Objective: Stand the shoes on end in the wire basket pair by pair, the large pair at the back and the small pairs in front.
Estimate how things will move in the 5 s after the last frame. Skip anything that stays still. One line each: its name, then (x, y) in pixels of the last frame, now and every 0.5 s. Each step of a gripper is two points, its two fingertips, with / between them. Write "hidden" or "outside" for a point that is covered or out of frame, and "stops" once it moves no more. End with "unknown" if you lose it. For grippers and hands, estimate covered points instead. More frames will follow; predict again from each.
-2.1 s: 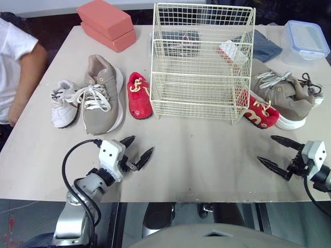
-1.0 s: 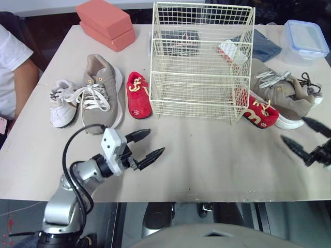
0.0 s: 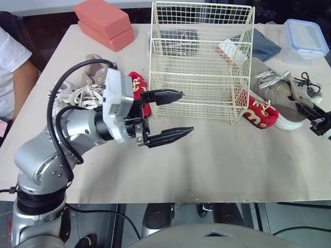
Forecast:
large grey sneaker: (279, 93) (289, 64) (266, 42) (202, 77) (189, 98) (182, 109) (200, 78) (217, 56) (218, 51) (220, 46) (230, 12)
large grey sneaker: (102, 95) (99, 95) (95, 96) stops
left gripper: (183, 94)/(194, 128) (183, 87)/(190, 124) (166, 68)/(169, 110) (154, 59)/(154, 102) (160, 77)/(161, 106) (165, 89)/(168, 106) (173, 71)/(178, 85) (191, 55)/(197, 70) (191, 54)/(198, 72) (184, 58)/(201, 85) (166, 54)/(184, 80)
right gripper: (305, 101)/(296, 103) (303, 101)/(298, 102) outside (254, 69)/(261, 83) (235, 82)/(243, 95) (231, 85)/(234, 103) (271, 57)/(254, 91) (251, 50)/(232, 67) (249, 37)/(235, 42) (255, 13)/(246, 17) outside

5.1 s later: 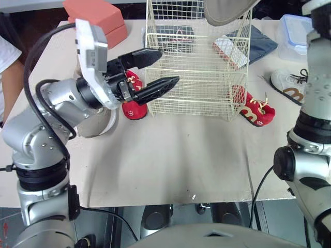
large grey sneaker: (233, 4) (229, 11) (226, 20) (227, 31) (227, 35) stops
large grey sneaker: (95, 95) (95, 95) (95, 95) (95, 95) (95, 95) (95, 95) (95, 95) (94, 94) (82, 79) (70, 38) (127, 6)
left gripper: (162, 53)/(179, 78) (154, 47)/(173, 70) (146, 46)/(166, 68) (142, 49)/(161, 72) (132, 52)/(151, 73) (106, 68)/(123, 81) (72, 91)/(85, 92) (78, 92)/(84, 91) (70, 78)/(73, 78) (52, 37)/(56, 39) (70, 0)/(75, 0)
right gripper: outside outside (257, 2)/(251, 5) (253, 13)/(245, 18) (270, 15)/(248, 28) (261, 39)/(237, 63) (229, 85)/(216, 119) (226, 85)/(213, 120) (224, 83)/(211, 118) (225, 73)/(212, 110) (238, 44)/(218, 75)

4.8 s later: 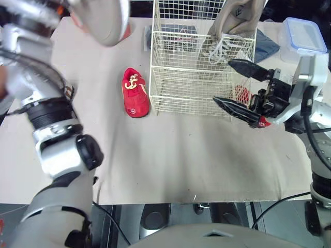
large grey sneaker: (101, 8) (165, 3) (189, 14) (194, 20) (197, 22) (195, 24) (195, 25) (188, 19) (180, 13) (173, 11) (171, 25)
left gripper: (70, 0)/(75, 0) outside (167, 0)/(172, 0) (147, 0)/(187, 5) (124, 0)/(158, 0) (163, 0)/(175, 0) (165, 0)/(171, 0) (161, 0)/(167, 0) (157, 0)/(163, 0) (154, 1)/(160, 1) (154, 5)/(160, 4)
right gripper: (228, 62)/(213, 98) (253, 18)/(224, 41) (241, 0)/(209, 3) (229, 2)/(214, 5) (226, 3)/(217, 7) (223, 7)/(214, 10) (221, 7)/(211, 12) (232, 18)/(215, 31) (244, 28)/(219, 50) (254, 37)/(222, 65) (256, 37)/(224, 65)

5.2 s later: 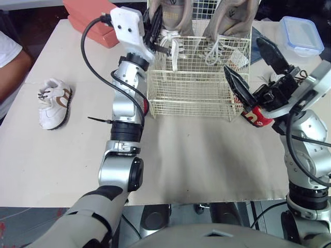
small red shoe: (253, 106) (253, 106) (253, 106) (252, 106) (264, 95) (298, 67) (248, 101) (211, 119) (200, 113) (201, 108) (210, 95)
left gripper: (154, 6)/(161, 6) (145, 11)/(174, 17) (159, 30)/(183, 45) (186, 83)/(192, 114) (191, 91)/(195, 122) (192, 79)/(197, 111) (184, 65)/(189, 98) (186, 73)/(187, 105) (195, 100)/(192, 124) (194, 101)/(194, 115) (200, 92)/(202, 102)
right gripper: (257, 38)/(224, 66) (263, 34)/(230, 63) (285, 71)/(257, 90) (277, 109)/(263, 120) (284, 105)/(277, 111) (321, 88)/(315, 91) (273, 109)/(274, 115) (238, 117)/(243, 125) (225, 110)/(231, 117) (236, 95)/(234, 115) (250, 79)/(234, 112)

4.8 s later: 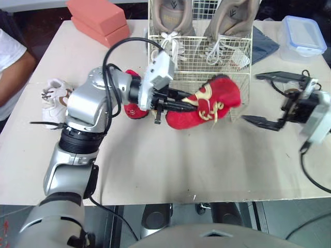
small red shoe: (205, 102) (217, 85) (220, 83) (229, 69) (246, 28) (235, 49) (227, 66) stops
small red shoe: (134, 95) (134, 95) (134, 95) (134, 95) (134, 95) (134, 95) (134, 95) (134, 95) (134, 95) (130, 94) (118, 106)
left gripper: (195, 97)/(197, 108) (206, 84)/(209, 94) (209, 82)/(213, 90) (207, 72)/(216, 97) (176, 66)/(190, 89) (172, 65)/(187, 89) (161, 66)/(177, 88) (121, 72)/(138, 81) (110, 81)/(126, 83) (122, 86)/(125, 85) (110, 97)/(113, 96)
right gripper: (255, 76)/(242, 116) (242, 84)/(222, 106) (241, 79)/(229, 82) (248, 63)/(237, 69) (269, 19)/(258, 23) (261, 39)/(245, 48) (251, 59)/(232, 73) (239, 78)/(221, 103) (230, 98)/(214, 128) (231, 97)/(213, 128) (227, 95)/(210, 126)

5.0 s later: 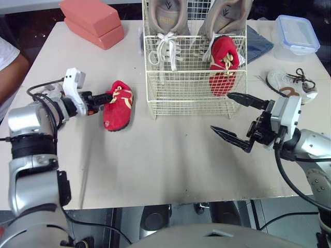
small red shoe: (118, 106) (117, 110) (115, 114) (121, 75) (128, 25) (149, 25) (167, 50) (175, 59) stops
left gripper: (110, 97)/(113, 96) (109, 101)/(111, 101) (108, 105)/(110, 107) (106, 64)/(109, 65) (104, 11)/(109, 11) (129, 15)/(135, 19) (152, 42)/(160, 49) (149, 44)/(176, 63) (145, 67)/(170, 84) (166, 69)/(182, 94) (178, 75)/(189, 106)
right gripper: (227, 95)/(210, 126) (227, 94)/(210, 125) (226, 94)/(209, 124) (230, 85)/(211, 115) (236, 75)/(214, 105) (245, 68)/(220, 97) (251, 64)/(225, 93) (256, 64)/(230, 92) (277, 59)/(249, 82) (310, 82)/(285, 97) (322, 90)/(299, 97)

